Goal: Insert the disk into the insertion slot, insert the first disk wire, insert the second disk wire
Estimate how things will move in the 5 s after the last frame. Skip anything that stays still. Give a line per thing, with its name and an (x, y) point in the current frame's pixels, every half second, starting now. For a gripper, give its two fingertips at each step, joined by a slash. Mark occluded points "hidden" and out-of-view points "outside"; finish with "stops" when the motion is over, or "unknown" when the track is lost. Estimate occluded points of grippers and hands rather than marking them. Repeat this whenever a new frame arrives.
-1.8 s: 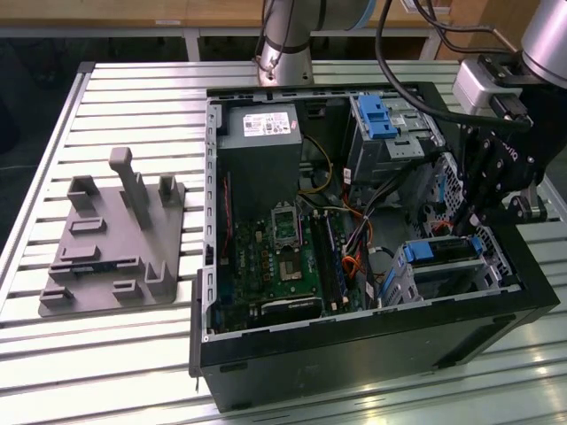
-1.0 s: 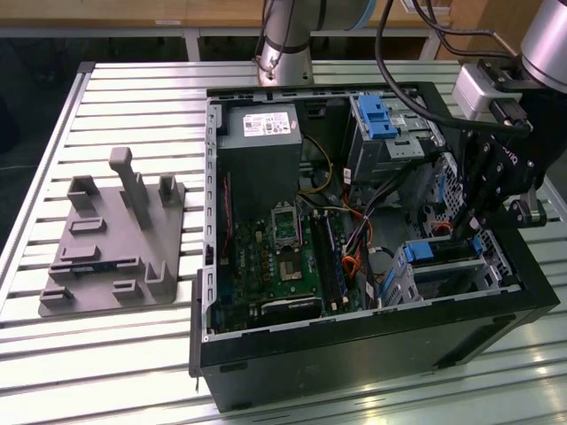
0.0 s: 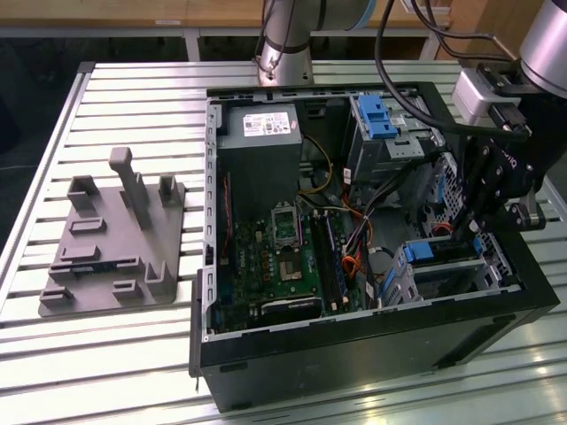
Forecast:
gripper: (471, 208)/(474, 212) (471, 209)/(474, 213) (470, 210)/(473, 214) (470, 211)/(473, 215) (469, 211)/(472, 215) (469, 212)/(472, 216) (468, 213)/(471, 217) (466, 209)/(475, 220) (470, 197)/(482, 212) (477, 185)/(489, 200) (477, 185)/(489, 200)

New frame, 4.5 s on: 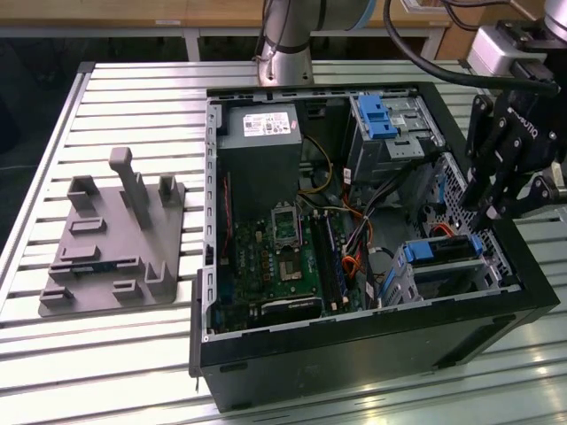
gripper: (477, 185)/(489, 200) (477, 185)/(489, 200) (477, 185)/(489, 200) (477, 185)/(489, 200) (477, 185)/(490, 200) (475, 179)/(487, 194) (471, 172)/(484, 185) (465, 164)/(478, 176) (466, 168)/(479, 178) (466, 172)/(481, 182) (463, 175)/(478, 185)

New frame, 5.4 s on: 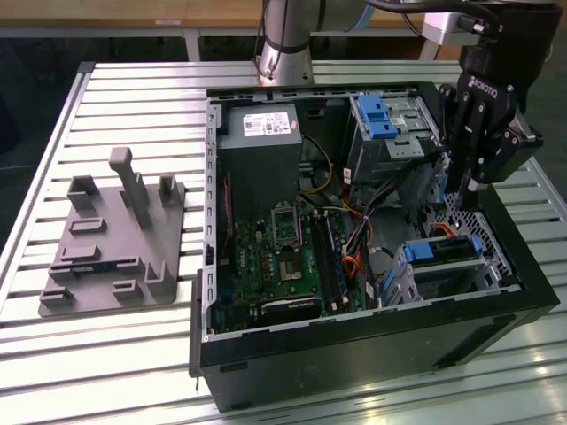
gripper: (459, 177)/(474, 187) (450, 180)/(464, 190) (444, 182)/(459, 192) (441, 183)/(456, 193) (440, 184)/(455, 194) stops

